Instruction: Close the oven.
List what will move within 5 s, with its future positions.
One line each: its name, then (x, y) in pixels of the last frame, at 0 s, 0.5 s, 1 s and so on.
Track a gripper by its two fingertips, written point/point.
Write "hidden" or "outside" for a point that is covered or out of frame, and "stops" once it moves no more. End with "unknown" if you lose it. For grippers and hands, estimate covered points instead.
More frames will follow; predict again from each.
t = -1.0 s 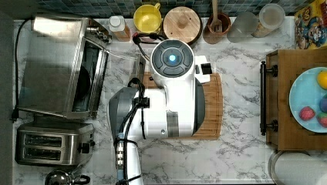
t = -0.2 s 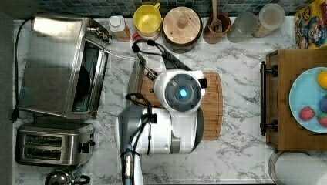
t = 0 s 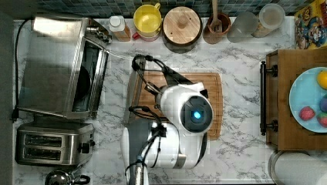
glass toaster oven door: (119, 88) (119, 88) (119, 88) (119, 88) (119, 88) (119, 88) (119, 88) (118, 87) (116, 86) (114, 86) (109, 84)
gripper: (163, 94)/(159, 92) (165, 91)/(162, 89) (161, 90)/(158, 89) (156, 100)/(153, 98) (151, 96)/(148, 95) (145, 92)/(142, 92) (142, 90)/(139, 89) (141, 90)/(138, 89) (136, 88)/(133, 87) (135, 88)/(131, 87) (126, 85)/(121, 85)

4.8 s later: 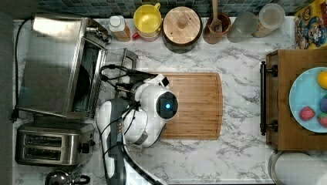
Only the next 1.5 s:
glass toaster oven door: (111, 85) (105, 83) (98, 82) (91, 80)
gripper: (129, 86)/(125, 86) (119, 82)/(114, 82) (101, 74)/(97, 74) (85, 81)/(80, 81)

